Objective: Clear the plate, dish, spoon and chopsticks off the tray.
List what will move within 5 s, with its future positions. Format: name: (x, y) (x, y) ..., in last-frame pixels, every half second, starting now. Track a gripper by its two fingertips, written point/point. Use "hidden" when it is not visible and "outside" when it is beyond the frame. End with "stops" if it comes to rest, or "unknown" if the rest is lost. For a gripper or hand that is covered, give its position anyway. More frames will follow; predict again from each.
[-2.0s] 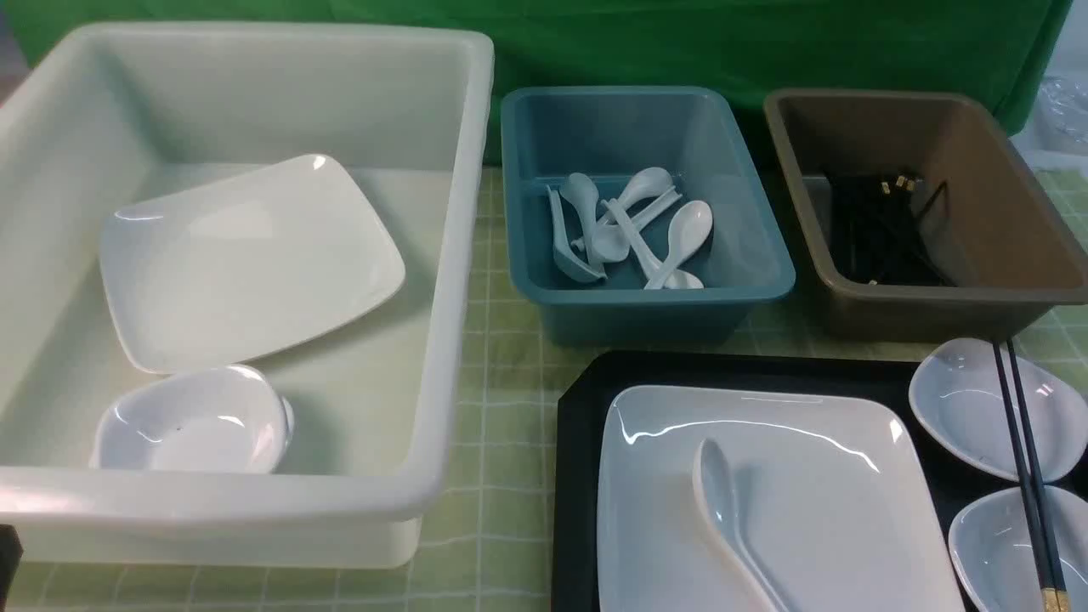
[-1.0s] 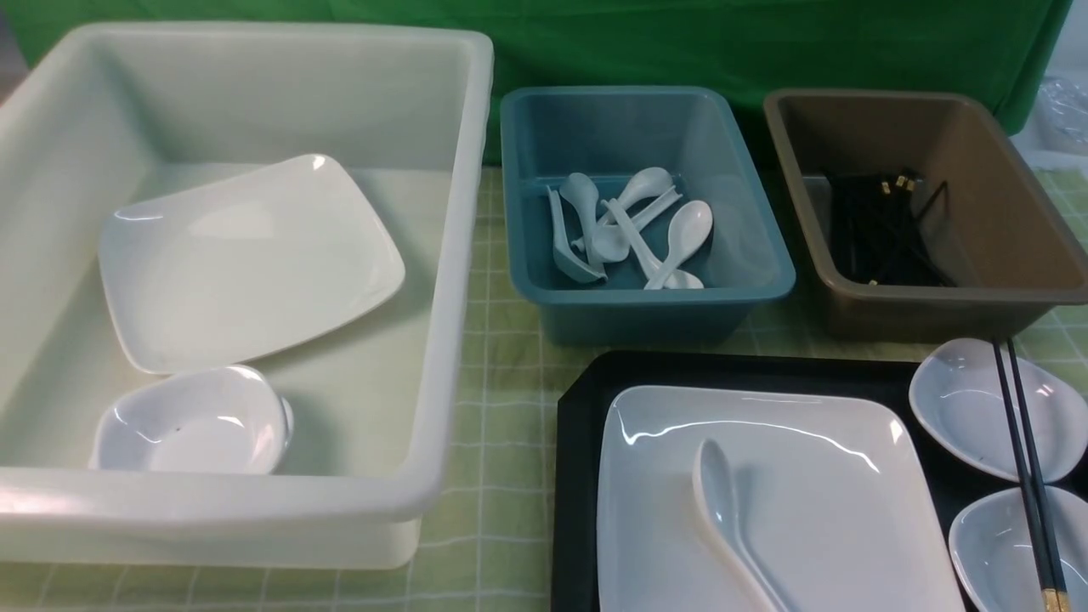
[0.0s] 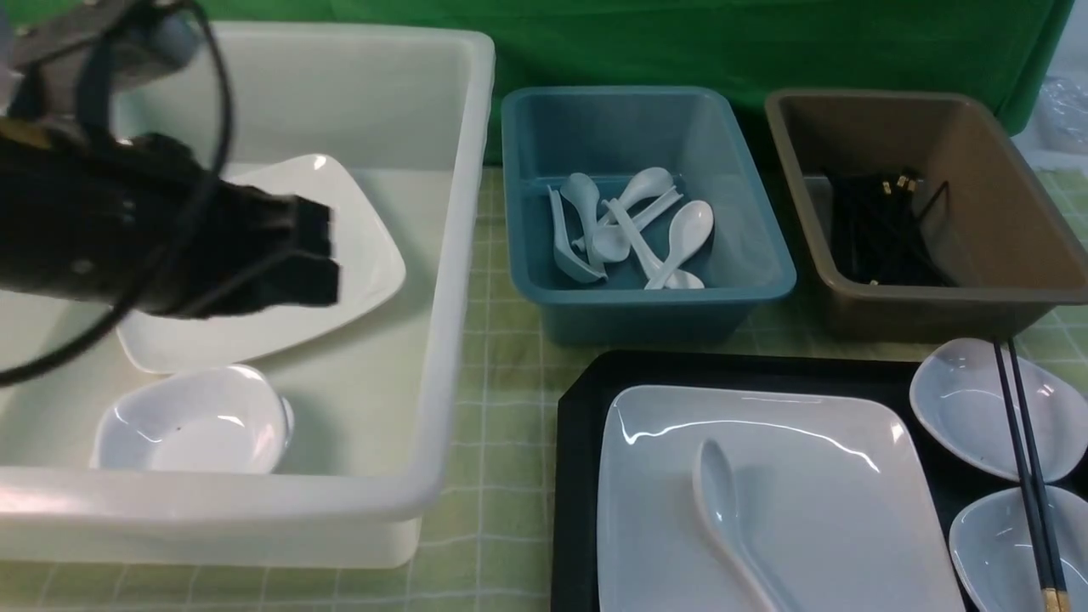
black chopsticks: (1032, 483) (1032, 483) (1032, 483) (1041, 469) (1061, 390) (1021, 117) (944, 164) (945, 235) stops
white soup spoon: (733, 525) (733, 525) (733, 525) (733, 525) (733, 525) (733, 525) (733, 525) (733, 525) (733, 525) (738, 409) (752, 118)
robot's left gripper: (327, 281)/(327, 281) (592, 448)/(592, 448) (587, 474)/(587, 474) (575, 464)/(575, 464) (588, 439)/(588, 440) (667, 277)/(668, 278) (727, 199)/(728, 199) (658, 336)/(658, 336) (594, 417)/(594, 417) (554, 397)/(554, 397) (459, 321)/(459, 321)
robot's right gripper: outside outside (994, 388)/(1063, 390) (981, 433)/(1016, 436) (1021, 353)/(1037, 355) outside (952, 61)/(984, 70) (1007, 127)/(1015, 127) (779, 554)/(827, 521) outside/(761, 605) (748, 147)/(757, 144)

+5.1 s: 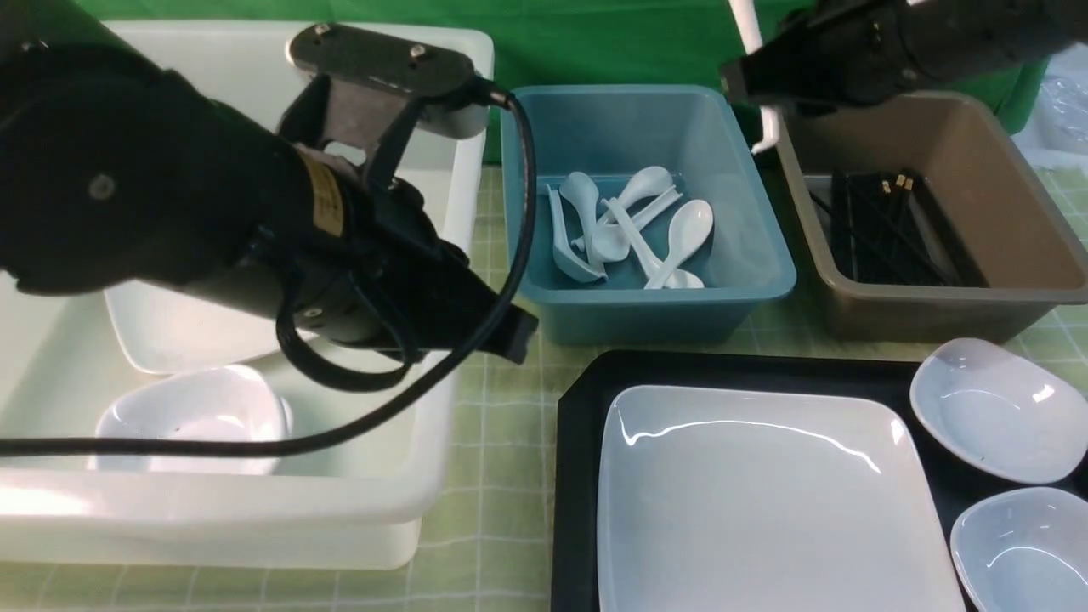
white soup spoon: (755, 59) (627, 202) (641, 211) stops
small white dish: (1034, 559) (1034, 559) (1034, 559) (1034, 559) (1049, 557) (1060, 458) (731, 304) (274, 246) (211, 397) (189, 423) (187, 423)
robot's left gripper: (460, 319)/(461, 319) (503, 246)/(503, 246) (418, 273)/(418, 274) (535, 323)/(535, 323) (638, 470)/(639, 470) (611, 426)/(611, 426) (291, 149)/(291, 149) outside outside outside (306, 281)/(306, 281)
robot's right gripper: (748, 82)/(757, 80) (684, 166)/(732, 151) (1026, 335)/(1048, 328) outside outside (1074, 571)/(1086, 563) (780, 164)/(789, 157) (231, 263)/(239, 254) (164, 400)/(179, 380) (223, 302)/(268, 235) outside

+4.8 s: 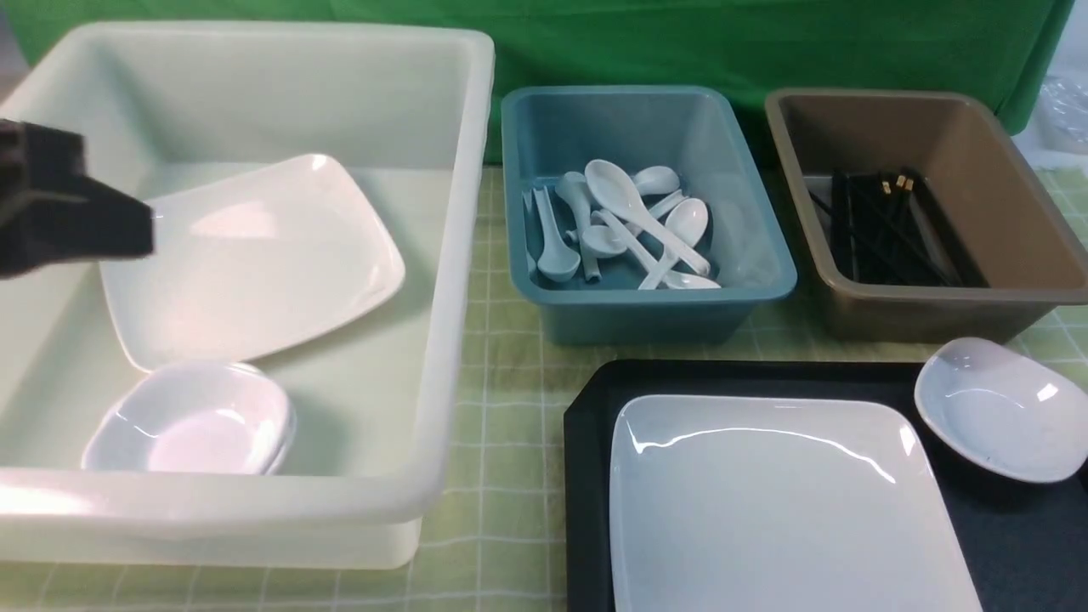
small white dish: (1005, 410) (1005, 410) (1005, 410) (1031, 417) (912, 422) (573, 423) (234, 423) (176, 422) stops
robot's left gripper: (128, 226)/(128, 226) (586, 367)/(587, 367) (726, 348)/(726, 348) (724, 347)/(724, 347) (686, 283)/(687, 283) outside outside outside (5, 127)/(5, 126) (291, 276)/(291, 276) (305, 387)/(305, 387)
robot's right gripper: outside (1086, 362)/outside (989, 474)/(1043, 450) (966, 460)/(987, 450) (991, 342)/(1000, 338) (494, 84)/(504, 78) (193, 342)/(201, 335) (130, 418)/(170, 376) (407, 150)/(413, 142) (851, 129)/(853, 128) (888, 237)/(890, 235)

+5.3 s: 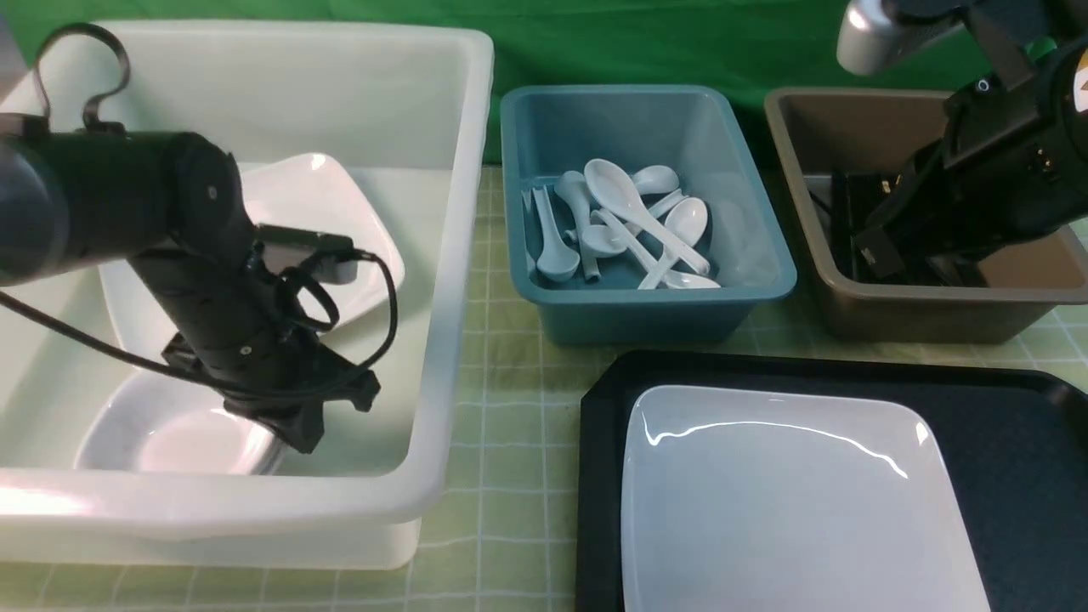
small white dish: (187, 423) (176, 425) (165, 426) (158, 427) (158, 427) (158, 427) hidden hidden hidden (158, 427) (158, 427)
small white dish: (180, 422) (170, 421) (159, 420) (153, 420) (153, 420) (153, 420) hidden hidden hidden (153, 420) (153, 420)
white square plate: (797, 518) (799, 519) (800, 520) (817, 524) (858, 532) (899, 541) (899, 541) (899, 538) (890, 519) (835, 421) (691, 196)
robot's left gripper: (314, 437)/(314, 437) (326, 400)/(326, 400) (608, 313)/(609, 313) (652, 426)/(652, 426) (660, 417)/(660, 417) (737, 420)/(738, 420) (725, 407)/(772, 437) (742, 446)/(775, 464) (756, 385)/(771, 394) (769, 285)/(773, 287) outside
robot's right gripper: (882, 224)/(885, 223) (906, 230)/(909, 229) (1037, 531)/(1041, 531) outside outside outside outside outside outside outside (1069, 180)/(1072, 178)

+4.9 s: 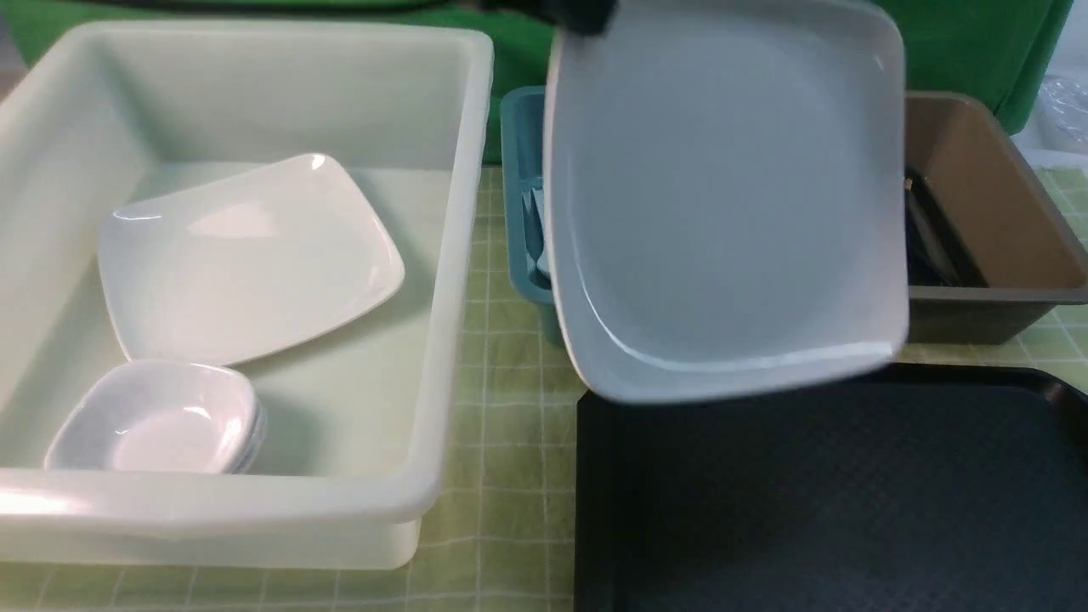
white square plate: (726, 194) (551, 204) (376, 214) (201, 224) (238, 240) (260, 250) (264, 249) stops
white square plate: (248, 264) (251, 262) (254, 261) (257, 260) (259, 260) (260, 260) (262, 259) (266, 255) stops
robot's left gripper: (583, 3)/(588, 3) outside (4, 180)/(7, 176) (36, 248)/(47, 231) (99, 338)/(147, 283) (73, 330)/(106, 306) (71, 325)/(71, 325) (159, 328)/(159, 328) (124, 190)/(124, 190) (108, 88)/(108, 88) (141, 462)/(141, 462)
robot's right gripper: outside (732, 99)/(737, 96) (525, 101)/(529, 99) (512, 93)/(516, 90) (510, 91)/(515, 88) (516, 102)/(521, 99) (518, 110)/(526, 104) (518, 111)/(527, 106) (584, 68)/(595, 61) outside outside

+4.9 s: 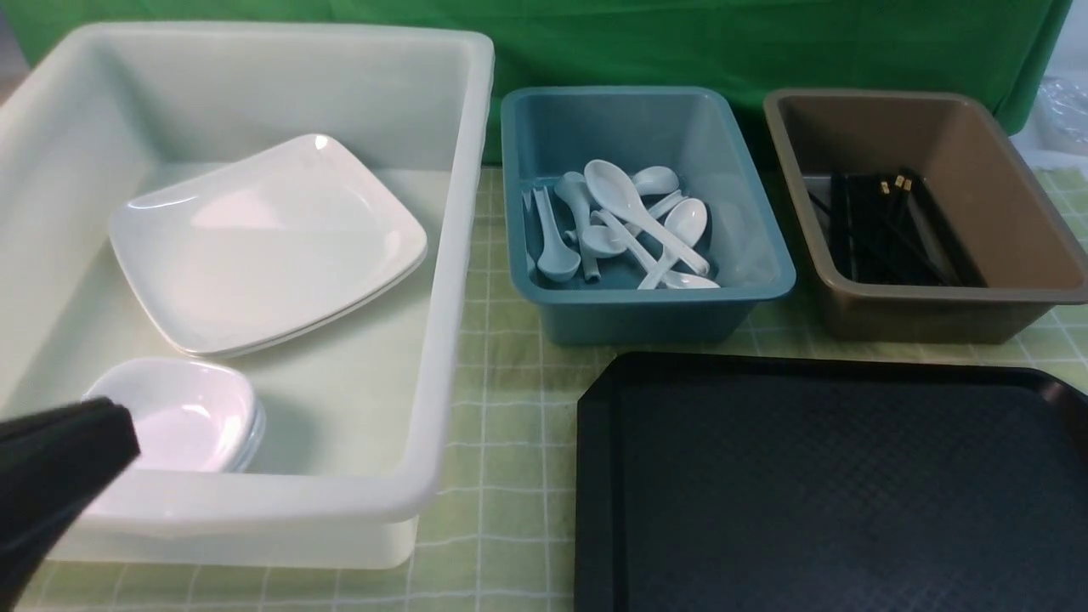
robot's left gripper: (109, 418)/(109, 418) (149, 463)/(150, 463) (132, 458)/(132, 458) outside outside stops

